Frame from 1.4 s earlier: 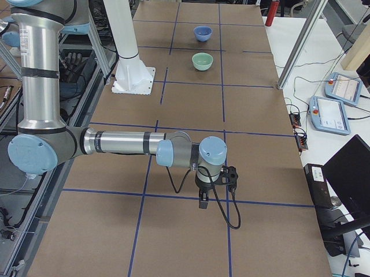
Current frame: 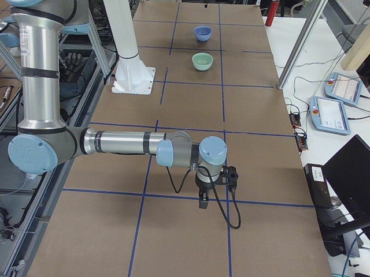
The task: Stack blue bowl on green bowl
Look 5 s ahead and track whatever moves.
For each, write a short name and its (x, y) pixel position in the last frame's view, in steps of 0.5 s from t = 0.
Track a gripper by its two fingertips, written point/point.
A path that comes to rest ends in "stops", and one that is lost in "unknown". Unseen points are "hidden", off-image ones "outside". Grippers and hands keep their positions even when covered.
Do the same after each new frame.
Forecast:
blue bowl: (203, 33) (203, 33) (203, 33) (205, 33) (208, 33) (212, 32) (210, 39) (207, 49) (204, 56) stops
right gripper: (206, 8)/(206, 5) (206, 17)/(205, 14) (205, 26)/(205, 23) (206, 29)/(206, 27) (208, 28)/(208, 26) (210, 26)/(209, 25) (207, 34)/(207, 32) (204, 43)/(203, 42) (201, 50)/(200, 49) (200, 51)/(199, 49) (202, 47)/(198, 44)

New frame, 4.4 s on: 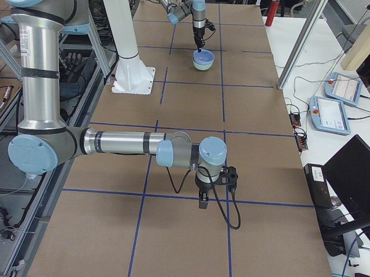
right gripper: (200, 52)/(199, 51) (202, 48)/(198, 45) (204, 43)/(199, 38) (208, 22)/(208, 18) outside outside outside outside outside outside outside

